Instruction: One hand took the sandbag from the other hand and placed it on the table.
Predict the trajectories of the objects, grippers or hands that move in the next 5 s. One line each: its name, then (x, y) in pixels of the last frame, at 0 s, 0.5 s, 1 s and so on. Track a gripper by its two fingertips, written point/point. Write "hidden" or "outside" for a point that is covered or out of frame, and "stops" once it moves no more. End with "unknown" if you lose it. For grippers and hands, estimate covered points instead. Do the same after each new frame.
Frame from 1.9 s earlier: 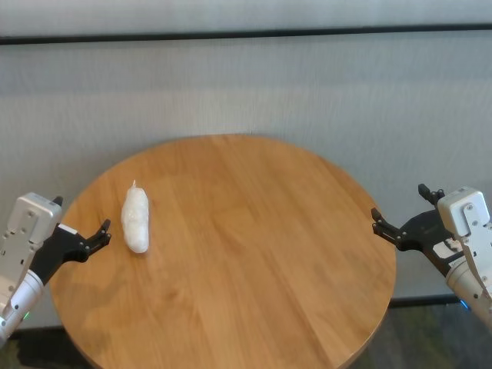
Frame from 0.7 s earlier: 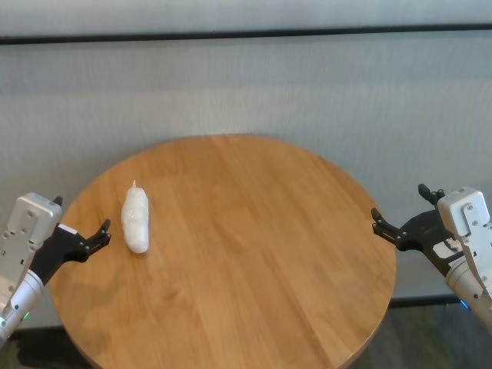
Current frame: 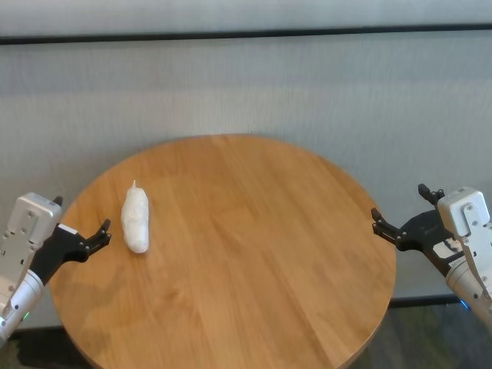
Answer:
robot's left gripper: (62, 188)/(106, 210) (62, 188)/(106, 210) (66, 190)/(110, 212) (84, 198)/(128, 218) (96, 204)/(140, 218) (100, 201)/(145, 210) (107, 201)/(151, 209) (114, 205)/(157, 213) (119, 210)/(161, 218) stops

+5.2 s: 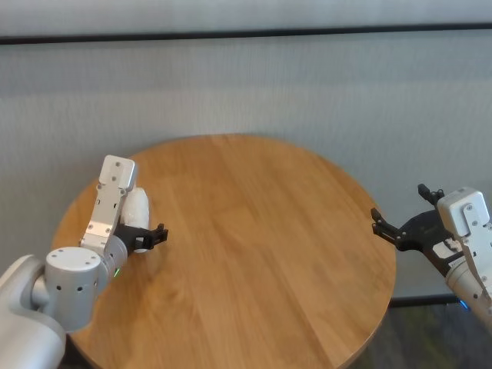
robot's left gripper: (118, 209)/(159, 218) (114, 209)/(155, 220) (112, 209)/(153, 221) (114, 209)/(152, 220) (120, 210)/(148, 218) (123, 211)/(144, 217) stops

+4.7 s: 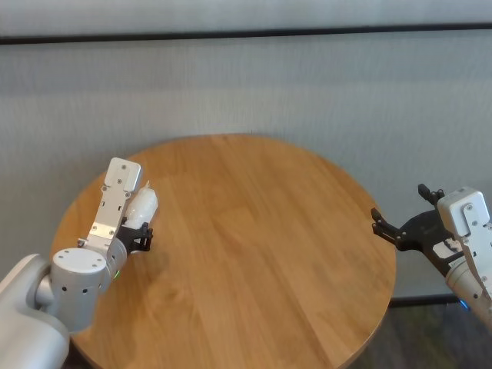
white plastic-wrapped sandbag: (140, 218) (142, 216) (154, 204) (161, 191) (171, 181) (185, 174) (199, 168) (210, 163) (216, 161) (222, 160) (233, 163)
robot's left gripper: (125, 212)/(142, 217) (128, 207)/(145, 212) (139, 195)/(156, 203) (149, 183)/(165, 192) (156, 173)/(172, 183) (173, 165)/(188, 177) (186, 157)/(202, 169) (200, 155)/(215, 169) (206, 153)/(221, 168) (208, 147)/(223, 163) (219, 149)/(234, 165)

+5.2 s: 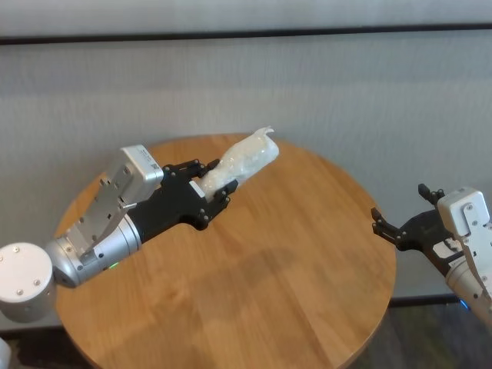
white plastic-wrapped sandbag: (238, 165) (249, 169) (258, 173) (263, 173) stops
robot's left gripper: (225, 151)/(240, 169) (236, 155)/(250, 174) (244, 155)/(258, 175) (249, 155)/(262, 176) stops
robot's right gripper: (373, 208)/(415, 186) (373, 208)/(415, 186) (373, 208)/(415, 186) (373, 208)/(415, 186) (373, 208)/(415, 186) (373, 208)/(415, 186) (373, 208)/(415, 186) (373, 208)/(415, 186) (373, 207)/(415, 185) (371, 197)/(415, 176) (366, 181)/(411, 161)

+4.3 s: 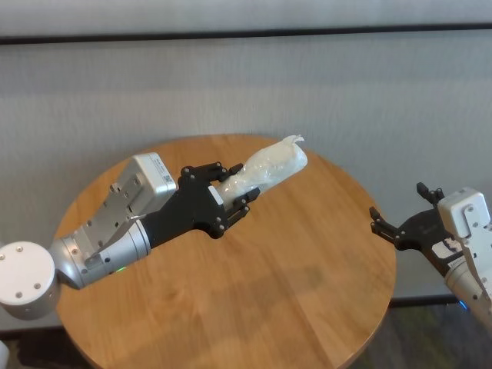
robot's right gripper: (372, 202)/(415, 181) (368, 187)/(413, 167) (362, 172)/(406, 153) (348, 162)/(388, 146) (331, 158)/(363, 147) (321, 160)/(343, 152) (313, 159)/(329, 154) (293, 162)/(307, 158) (277, 158)/(290, 155) (267, 153)/(279, 150) (260, 155)/(273, 152)

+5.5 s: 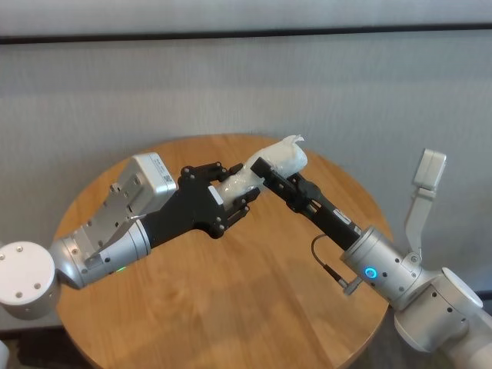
robot's left gripper: (248, 155)/(261, 175) (248, 155)/(261, 175) (248, 155)/(261, 175) (248, 155)/(261, 175) (248, 155)/(261, 175) (248, 154)/(262, 176) (244, 148)/(267, 182) (240, 142)/(270, 189) (238, 150)/(267, 200) (226, 156)/(254, 207) (204, 159)/(230, 212)

